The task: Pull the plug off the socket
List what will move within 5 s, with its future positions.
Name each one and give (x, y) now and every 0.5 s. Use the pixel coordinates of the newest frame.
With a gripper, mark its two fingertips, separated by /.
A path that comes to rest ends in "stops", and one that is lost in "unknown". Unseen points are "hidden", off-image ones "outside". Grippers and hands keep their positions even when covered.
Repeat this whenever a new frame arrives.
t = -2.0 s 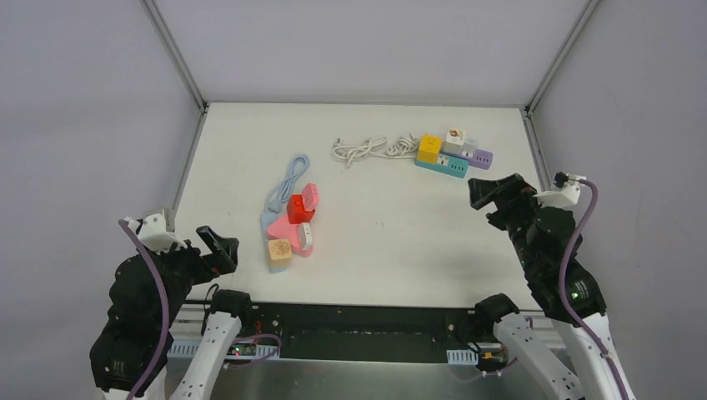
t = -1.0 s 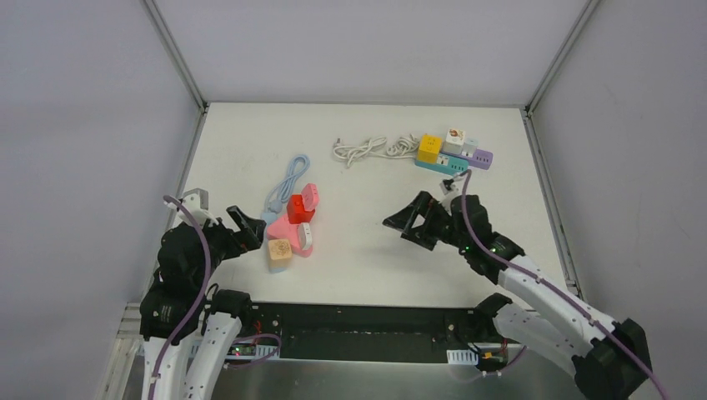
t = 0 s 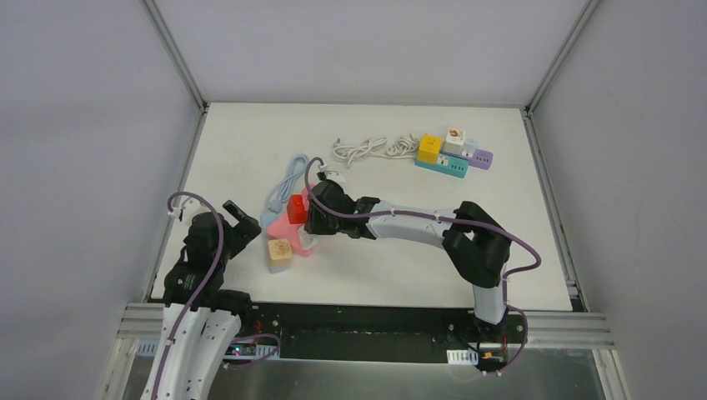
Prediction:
white plug adapter: (306, 236) (317, 237) (331, 238) (330, 237) (328, 237) (327, 236) stops
pink plug adapter: (310, 197) (319, 197) (330, 197) (330, 197) hidden hidden hidden (319, 193) stops
red cube adapter: (300, 209) (309, 209) (320, 209) (320, 209) (318, 208) (316, 208) stops
beige cube adapter: (279, 253) (291, 253) (305, 254) stops
pink triangular socket: (292, 233) (302, 234) (315, 234) stops
light blue power strip: (273, 242) (283, 244) (296, 244) stops
robot's left gripper: (231, 240)/(255, 219) (254, 245)/(277, 228) (275, 250)/(296, 233) (284, 249)/(300, 234) (285, 246)/(296, 236) stops
robot's right gripper: (307, 227)/(314, 227) (320, 227)/(324, 227) (323, 230)/(340, 230) (324, 235)/(331, 235) (322, 235)/(326, 235) stops

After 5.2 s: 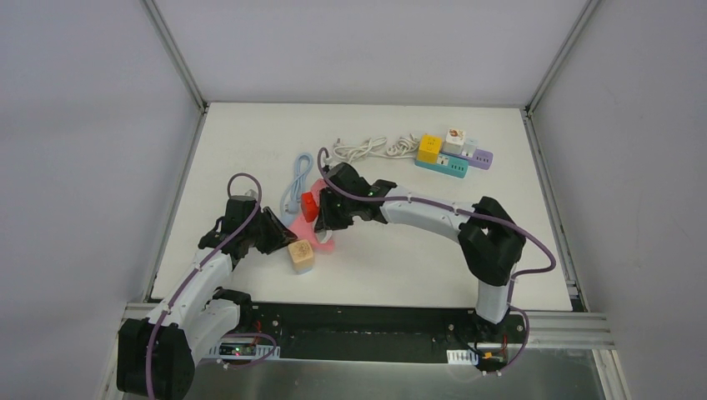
white plug adapter: (324, 232) (337, 219) (417, 204) (425, 215) (427, 222) stops
pink plug adapter: (319, 192) (319, 192) (333, 192) (334, 192) (334, 192) (334, 192) (334, 192) (331, 195) (324, 200) stops
robot's left gripper: (286, 242)/(291, 239) (285, 243)/(291, 238) (277, 225)/(290, 216) (272, 233)/(289, 223) (272, 243)/(289, 232) (279, 235)/(295, 225) (281, 232)/(296, 222) (284, 234)/(299, 224) (299, 224)/(311, 212) (308, 218)/(315, 212) (303, 219)/(310, 215)
robot's right gripper: (317, 230)/(321, 230) (332, 215)/(335, 215) (410, 195)/(414, 197) (421, 212)/(424, 215) (422, 210)/(440, 225) (384, 205)/(403, 213) (329, 195)/(346, 202) (328, 192)/(331, 193) (322, 200)/(325, 201) stops

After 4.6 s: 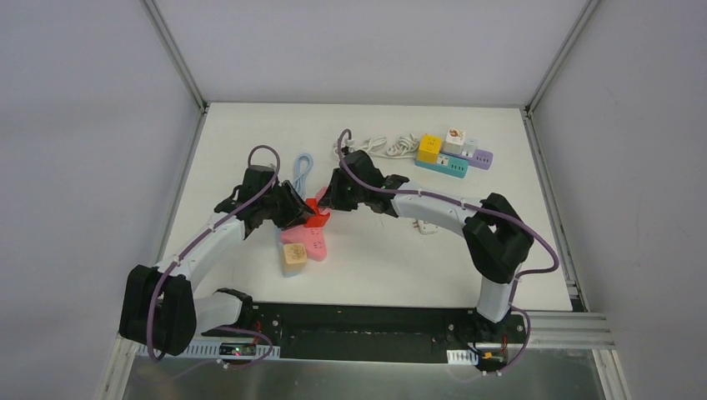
pink plug adapter: (324, 200) (322, 199) (325, 196) (330, 190) (393, 208) (414, 224) (422, 240) stops
robot's left gripper: (308, 218)/(315, 213) (303, 218)/(309, 214) (303, 217)/(308, 214) (302, 217)/(308, 213) (293, 215)/(313, 205) (268, 223)/(297, 212) (264, 236)/(293, 225) (259, 237)/(290, 226) (251, 241)/(280, 227) (242, 240)/(270, 224) (262, 243)/(289, 227)
robot's right gripper: (321, 205)/(324, 206) (321, 204)/(324, 205) (322, 201)/(325, 202) (329, 196)/(333, 196) (393, 205)/(396, 207) (413, 236)/(416, 238) (419, 242)/(431, 251) (429, 227)/(444, 238) (364, 228)/(385, 234) (303, 240)/(330, 239) (305, 205)/(333, 206)

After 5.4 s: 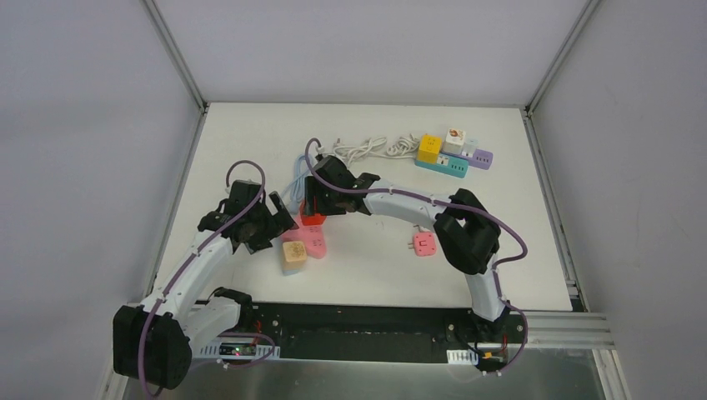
red cube adapter: (313, 211) (317, 214) (319, 214) (319, 215) (319, 215) (318, 215) (316, 215) (318, 214) (320, 214) (322, 212) (335, 211)

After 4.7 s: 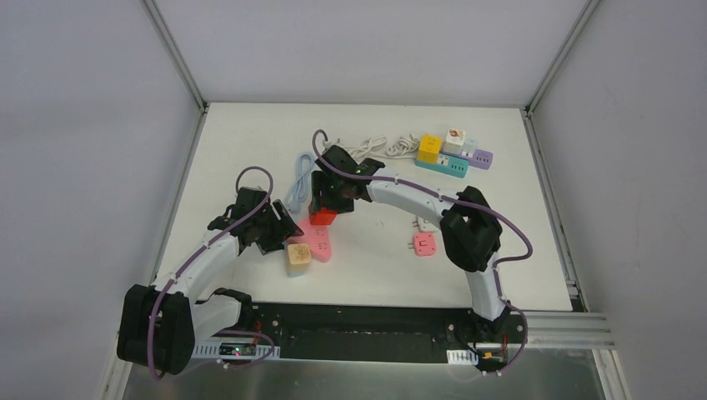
red cube adapter: (323, 211) (343, 211) (364, 211) (379, 209) (373, 206) (368, 203) stops
robot's left gripper: (282, 246)/(298, 235) (283, 245)/(298, 234) (281, 233)/(303, 220) (274, 241)/(299, 227) (274, 242)/(298, 229) (273, 241)/(297, 229) (254, 238)/(278, 224) (250, 245)/(274, 229) (256, 244)/(278, 229) (276, 249)/(297, 235) (287, 247)/(306, 233)
robot's right gripper: (313, 213)/(332, 213) (312, 211)/(332, 211) (378, 211)/(396, 215) (371, 206)/(386, 214) (355, 194)/(377, 206) (365, 181)/(391, 192) (314, 222)/(343, 223) (288, 254)/(312, 250) (291, 255)/(310, 251) (301, 255)/(324, 249) (302, 255)/(321, 250)

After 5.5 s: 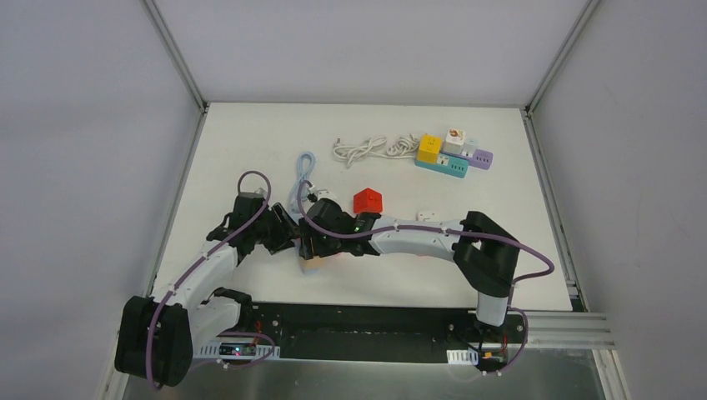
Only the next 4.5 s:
beige cube adapter: (314, 254) (315, 254) (316, 253) (317, 253) (316, 253) (315, 252) (313, 244) (354, 222) (390, 228) (394, 225)
robot's right gripper: (302, 253)/(320, 249) (302, 251)/(320, 248) (304, 251)/(322, 246) (304, 252)/(322, 246) (303, 253)/(322, 246) (303, 251)/(321, 244) (301, 242)/(319, 237) (346, 216)/(364, 216) (384, 219)/(400, 225) (388, 216)/(403, 224)

